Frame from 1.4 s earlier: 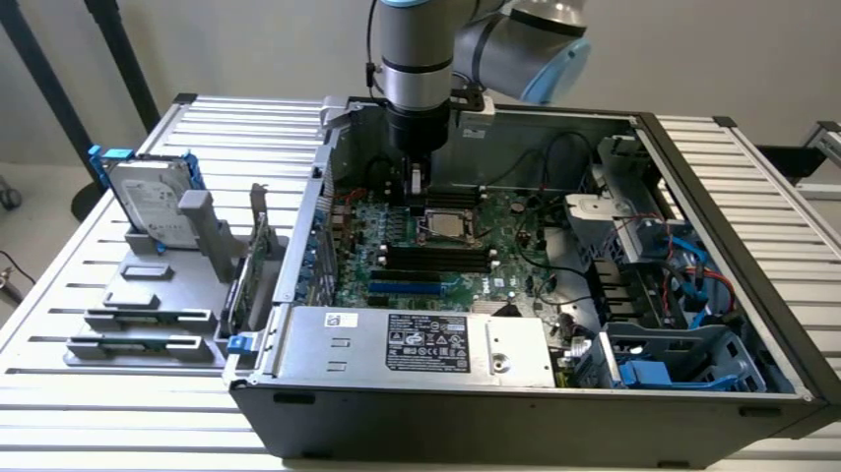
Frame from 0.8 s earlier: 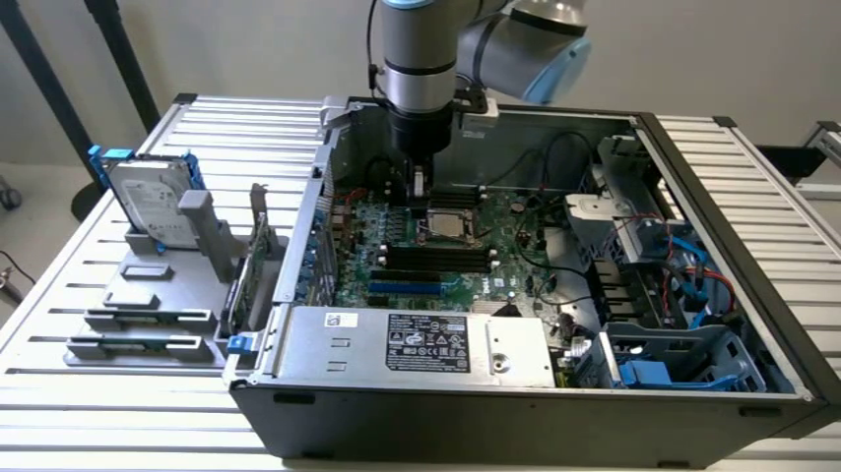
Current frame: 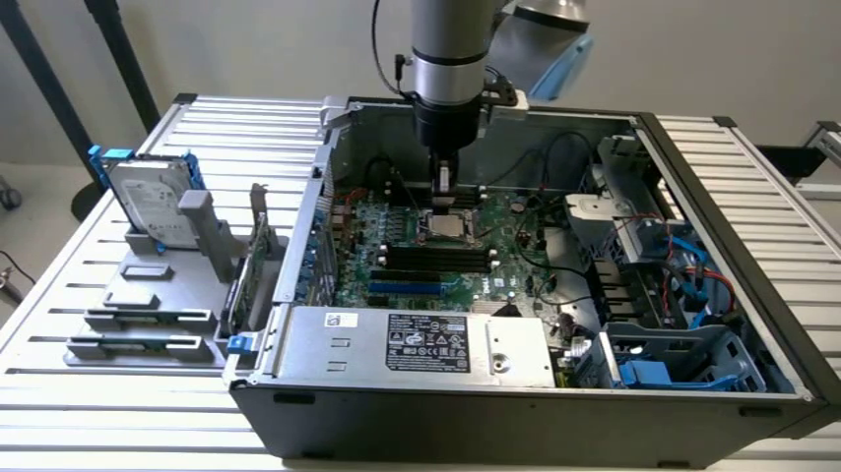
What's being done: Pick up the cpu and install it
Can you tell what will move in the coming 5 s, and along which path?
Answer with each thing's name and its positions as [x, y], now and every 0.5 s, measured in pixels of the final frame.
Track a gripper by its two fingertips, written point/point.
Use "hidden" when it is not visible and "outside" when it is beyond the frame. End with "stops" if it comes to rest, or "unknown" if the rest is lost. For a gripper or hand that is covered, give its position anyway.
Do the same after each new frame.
gripper: [440, 213]/[440, 213] [458, 205]/[458, 205] [475, 198]/[475, 198] [492, 194]/[492, 194] [509, 194]/[509, 194] [522, 196]/[522, 195] [524, 200]/[524, 200] [523, 204]/[523, 204] [521, 206]/[521, 205] stops

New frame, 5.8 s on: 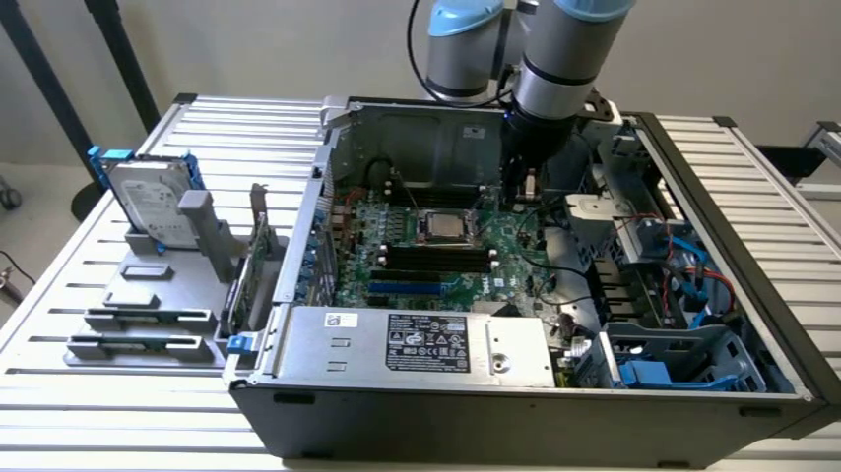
metal CPU socket locking lever: [490, 220] [480, 215] [472, 213] [464, 213] [457, 215] [451, 220] [448, 224] [446, 227] [445, 229] stops
gripper: [504, 208]/[504, 208] [494, 208]/[494, 208] [483, 208]/[483, 208] [472, 207]/[472, 207] [459, 207]/[459, 206] [443, 207]/[443, 207] [432, 208]/[432, 207] [426, 206]/[426, 206] [423, 207]/[423, 207] [423, 212]/[423, 212] [423, 217]/[423, 216]

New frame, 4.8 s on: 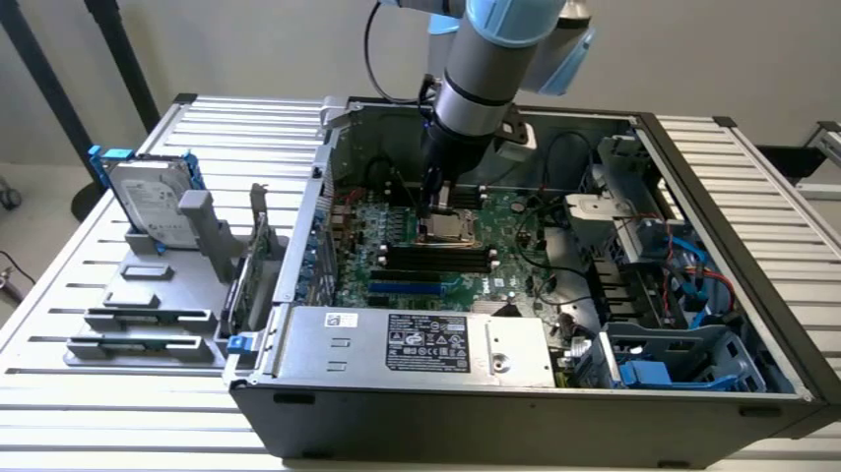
gripper: [423, 215]/[423, 214] [423, 219]/[423, 219] [422, 223]/[422, 223] [422, 225]/[422, 225] [421, 222]/[421, 222] [414, 220]/[414, 219] [407, 217]/[407, 216] [407, 217]/[407, 216] [407, 217]/[407, 216] [407, 217]/[407, 216] [399, 216]/[399, 216]

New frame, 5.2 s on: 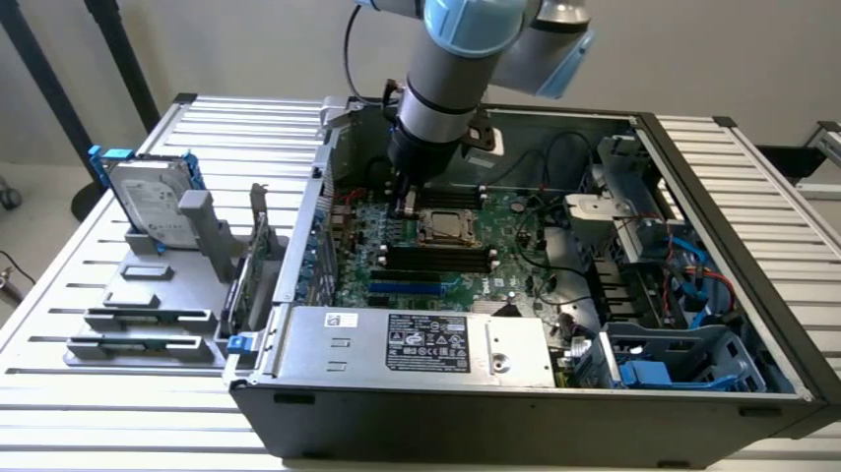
gripper: [395, 216]/[395, 215] [390, 214]/[390, 213] [391, 206]/[391, 206] [392, 199]/[392, 199] [393, 198]/[393, 197] [392, 196]/[392, 196] [388, 194]/[389, 194] stops

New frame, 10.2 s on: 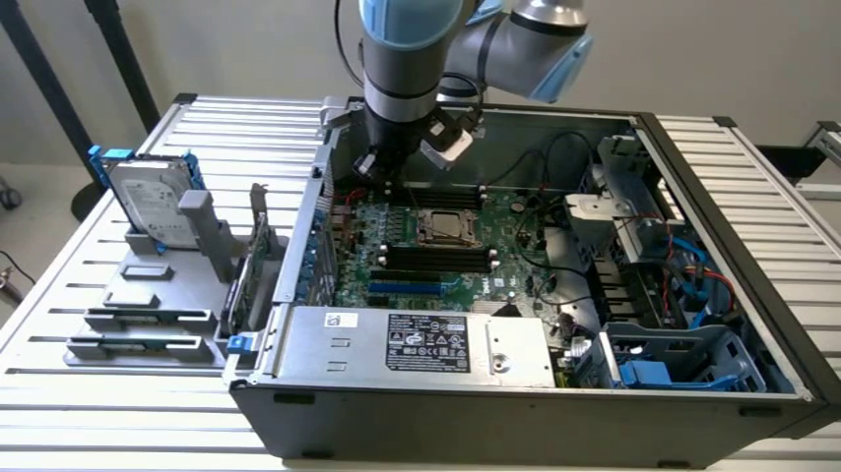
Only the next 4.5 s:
metal CPU socket locking lever: [410, 193] [417, 193] [425, 194] [432, 195] stops
gripper: [393, 175]/[394, 174] [408, 175]/[409, 174] [423, 175]/[424, 175] [426, 178]/[427, 178] [426, 183]/[426, 183] [425, 188]/[426, 187] [425, 192]/[425, 192] stops

